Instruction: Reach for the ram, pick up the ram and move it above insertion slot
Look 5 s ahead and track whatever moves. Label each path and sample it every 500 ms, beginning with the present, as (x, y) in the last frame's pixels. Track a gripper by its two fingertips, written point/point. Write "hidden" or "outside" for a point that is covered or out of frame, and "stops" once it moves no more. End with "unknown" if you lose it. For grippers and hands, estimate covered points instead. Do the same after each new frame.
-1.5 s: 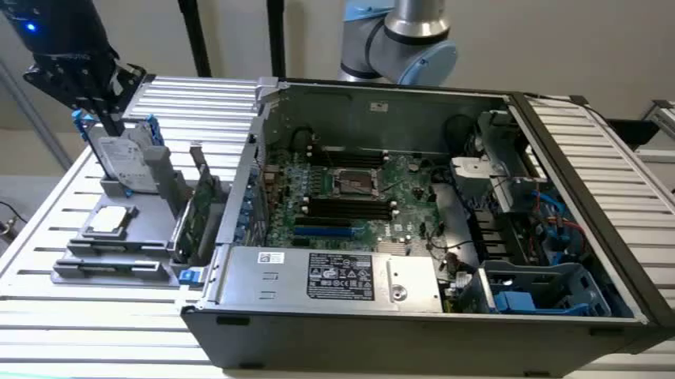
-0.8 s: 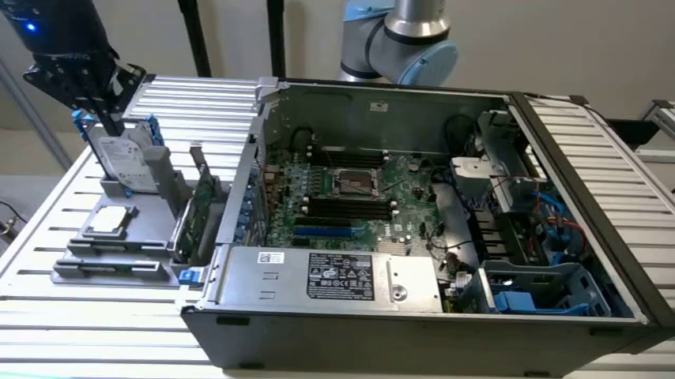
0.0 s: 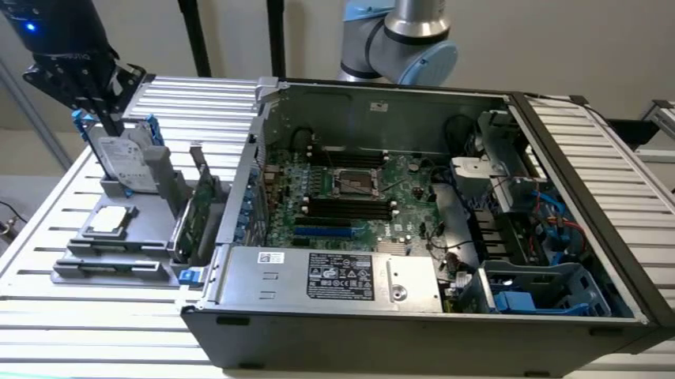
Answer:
gripper: (119, 132)/(119, 132) (115, 139)/(114, 139) (108, 151)/(107, 151) (100, 164)/(100, 164) (92, 179)/(92, 179) (87, 188)/(87, 188) stops

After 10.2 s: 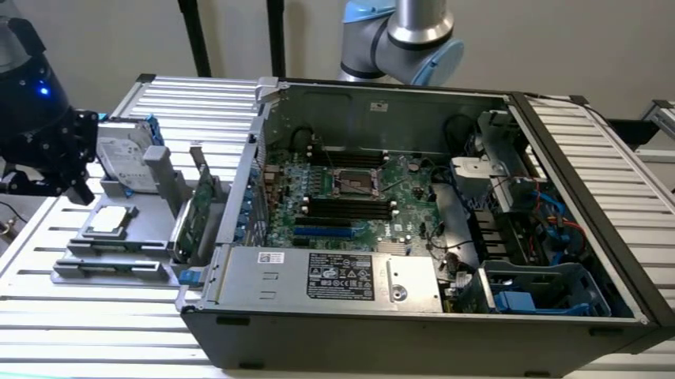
gripper: (86, 202)/(85, 203) (83, 202)/(83, 203) (86, 199)/(79, 208) (90, 200)/(79, 214) (92, 206)/(82, 219) (95, 212)/(84, 225) (97, 217)/(86, 230) (99, 221)/(89, 235) (101, 226)/(91, 239) (102, 230)/(93, 243) (104, 234)/(94, 247)

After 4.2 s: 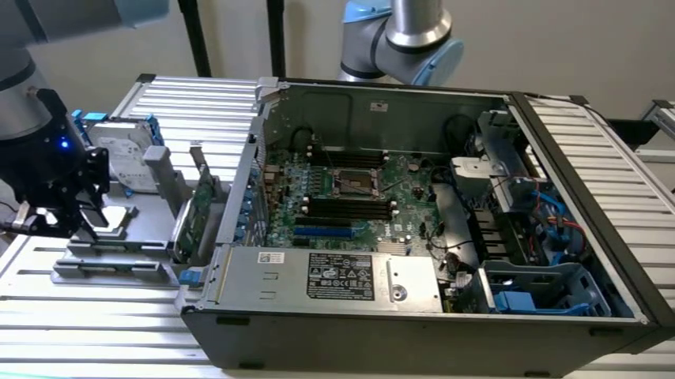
gripper: (101, 228)/(92, 241) (103, 232)/(93, 245) (104, 235)/(95, 248) (105, 239)/(96, 252) (106, 243)/(97, 257) (106, 248)/(97, 261) (107, 252)/(98, 265) (108, 254)/(100, 268) (110, 256)/(102, 270) (112, 258)/(104, 272) (113, 260)/(106, 274)

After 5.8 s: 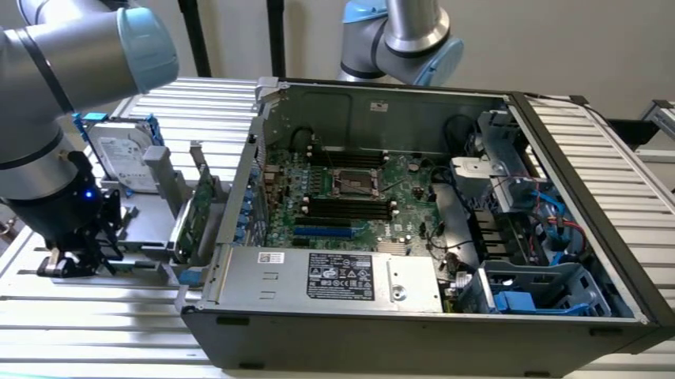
gripper: (116, 262)/(108, 276) (116, 262)/(109, 275) (116, 262)/(109, 275) (117, 262)/(110, 276) (115, 268)/(113, 271) (115, 269)/(114, 271) (115, 269)/(114, 271) (115, 268)/(114, 271) (113, 267)/(112, 269) (111, 264)/(110, 266) (108, 260)/(107, 262)

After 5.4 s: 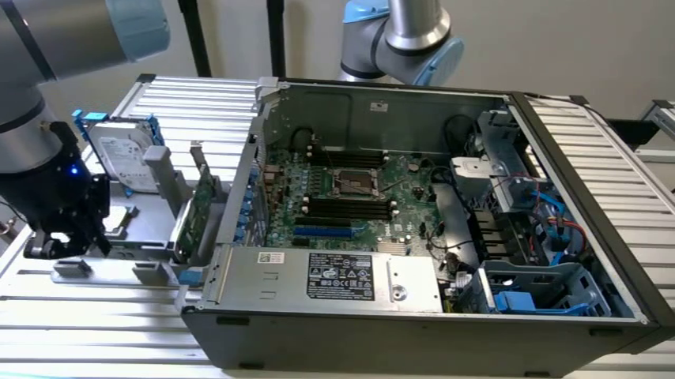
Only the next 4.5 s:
green RAM stick: (98, 253) (93, 244) (88, 233) (84, 222) (87, 215) (89, 208) (92, 201) (101, 193) (114, 186) (127, 179)
gripper: (103, 254)/(102, 256) (97, 244)/(96, 246) (94, 233)/(92, 235) (90, 223)/(89, 225) (90, 215)/(89, 217) (93, 208)/(92, 211) (99, 201)/(98, 203) (109, 193)/(108, 195) (120, 184)/(119, 186) (137, 178)/(136, 180)

